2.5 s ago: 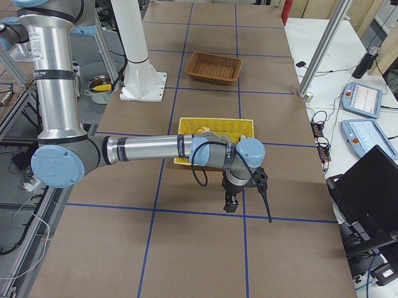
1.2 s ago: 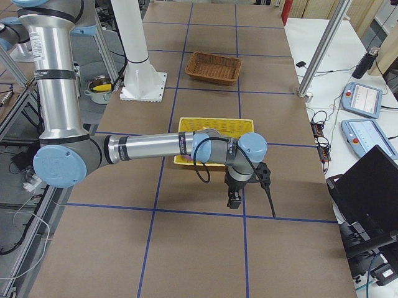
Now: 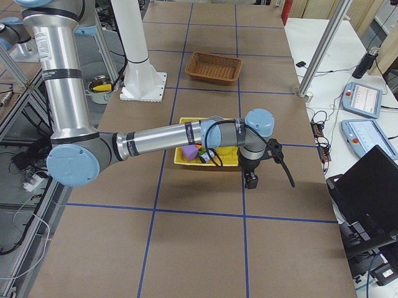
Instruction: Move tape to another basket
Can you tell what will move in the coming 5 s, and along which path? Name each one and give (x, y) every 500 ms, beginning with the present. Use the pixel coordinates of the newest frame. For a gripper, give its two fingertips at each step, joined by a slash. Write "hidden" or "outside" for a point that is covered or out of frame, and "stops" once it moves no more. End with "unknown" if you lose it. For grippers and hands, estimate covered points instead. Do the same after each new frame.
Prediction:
yellow tape roll: (223, 144) (223, 144) (223, 144) (223, 144) (223, 144) (223, 143) (225, 140) (227, 137) (238, 118) (243, 100) (240, 79)
robot's left gripper: outside outside outside outside outside outside outside/(222, 0) outside/(222, 0) outside/(229, 0) (240, 4)/(238, 9) (249, 7)/(248, 9)
robot's right gripper: (241, 165)/(248, 185) (239, 142)/(248, 158) (229, 134)/(239, 149) (224, 139)/(234, 153) (224, 141)/(233, 155) (220, 142)/(230, 156) (223, 145)/(228, 153) (231, 141)/(233, 144) (242, 123)/(244, 127) (243, 104)/(245, 108) (242, 84)/(243, 88)

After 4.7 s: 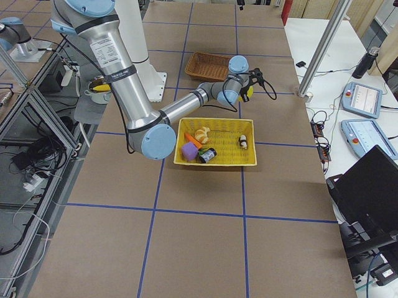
yellow tape roll: (245, 92) (237, 69) (228, 46) (217, 34) (206, 21) (203, 18) stops
robot's left gripper: (244, 6)/(242, 10) (250, 9)/(251, 9) (244, 14)/(248, 6) (238, 13)/(246, 1) (228, 10)/outside (215, 11)/outside (210, 13)/(221, 0) (206, 16)/(216, 4) (204, 15)/(213, 4) stops
robot's right gripper: (243, 96)/(244, 99) (240, 77)/(240, 80) (228, 54)/(228, 58) (216, 36)/(217, 40) (206, 29)/(206, 33) (202, 26)/(202, 30) stops

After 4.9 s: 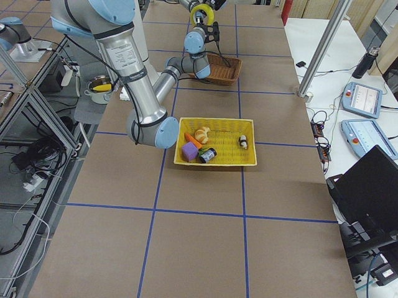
yellow tape roll: (202, 16) (203, 18) (205, 20) (206, 23) (217, 35) (217, 42) (213, 49) (210, 55) (210, 60) (212, 64) (213, 68)
robot's left gripper: (205, 14)/(212, 6) (207, 13)/(210, 8) (207, 12)/(209, 9) (212, 21)/(214, 18) (223, 34)/(225, 32) (224, 39)/(225, 38) (218, 49)/(219, 49) (212, 57)/(213, 58) (212, 62)/(212, 63) (214, 61)/(216, 65) (217, 36)/(218, 44)
robot's right gripper: (203, 24)/(203, 29) (203, 23)/(204, 29) (203, 20)/(205, 36) (212, 32)/(214, 50) (234, 54)/(236, 73) (251, 92)/(256, 111) (252, 123)/(261, 140) (245, 136)/(255, 153) (240, 136)/(249, 153) (235, 145)/(243, 163) (235, 157)/(244, 176)

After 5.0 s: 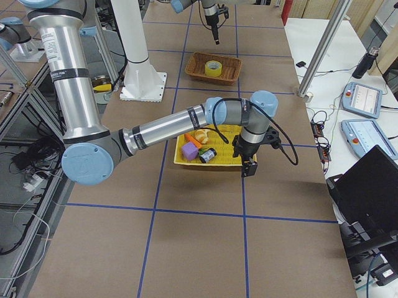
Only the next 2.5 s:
robot's left gripper: (217, 36)/(218, 44) (221, 18)/(220, 26) (227, 1)/(225, 8) outside/(224, 3) outside/(222, 0) outside
robot's right gripper: (235, 157)/(244, 176) (234, 179)/(243, 198) (230, 187)/(237, 208) (229, 189)/(233, 211) (233, 184)/(237, 205) (234, 182)/(237, 204)

